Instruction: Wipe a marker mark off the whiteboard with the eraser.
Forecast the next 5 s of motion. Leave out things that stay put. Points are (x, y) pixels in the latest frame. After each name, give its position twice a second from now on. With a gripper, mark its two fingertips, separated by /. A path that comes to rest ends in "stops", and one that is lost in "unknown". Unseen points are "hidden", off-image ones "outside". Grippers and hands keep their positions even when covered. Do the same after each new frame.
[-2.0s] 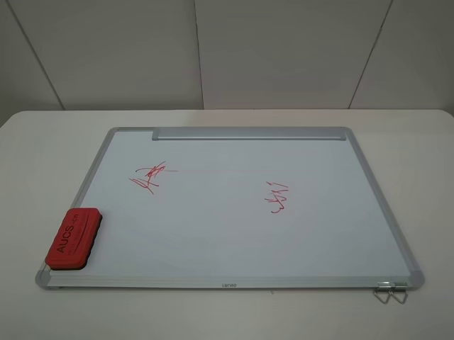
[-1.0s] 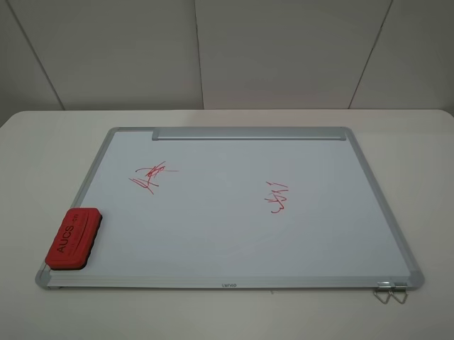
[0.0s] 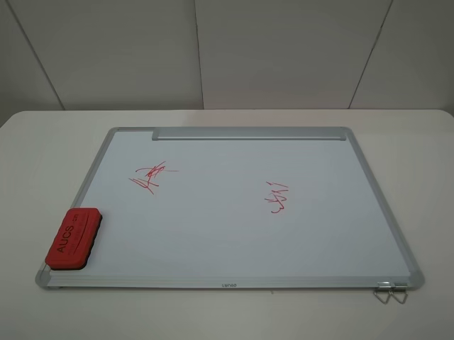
black robot gripper: outside (0, 200)/(31, 199) (23, 206)/(67, 205) (31, 217)/(87, 216) (34, 231)/(88, 228) (45, 234)/(96, 232) (46, 234)/(97, 232) (49, 239)/(98, 236) (51, 243)/(99, 240) (55, 243)/(96, 241) (55, 239)/(95, 237)

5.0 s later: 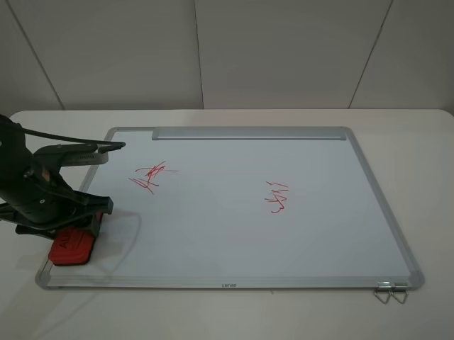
red whiteboard eraser: (75, 235) (74, 170) (103, 163) (124, 164) (135, 166) (148, 170) (160, 176) (173, 182) (131, 188) (125, 191) (156, 190)
black robot gripper: (55, 239)/(95, 237) (55, 169)/(93, 173) (88, 158)/(116, 168) (110, 158)/(135, 169) (121, 161)/(146, 171) (133, 164)/(158, 176) (145, 170)/(171, 182) (157, 177)/(183, 189) (114, 184)/(143, 196) (109, 186)/(138, 198) (140, 185)/(168, 197)

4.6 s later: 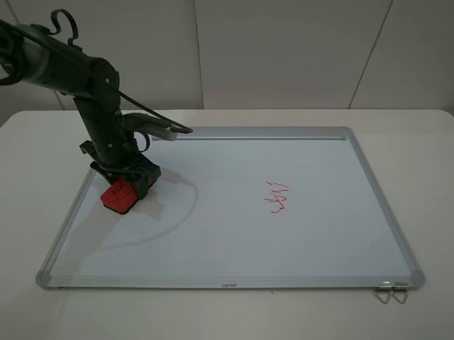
red whiteboard eraser: (128, 191) (166, 189) (186, 189) (146, 193) (110, 200) (88, 225) (84, 228) (83, 233) (81, 239) (84, 240) (84, 240)
black robot gripper: (113, 186)/(141, 198) (150, 184)/(178, 197) (169, 185)/(198, 197) (128, 192)/(163, 199) (89, 202)/(130, 205) (67, 226)/(110, 228) (63, 229)/(104, 232) (62, 235)/(103, 237) (60, 241)/(101, 244) (62, 242)/(103, 242) (63, 231)/(103, 229)

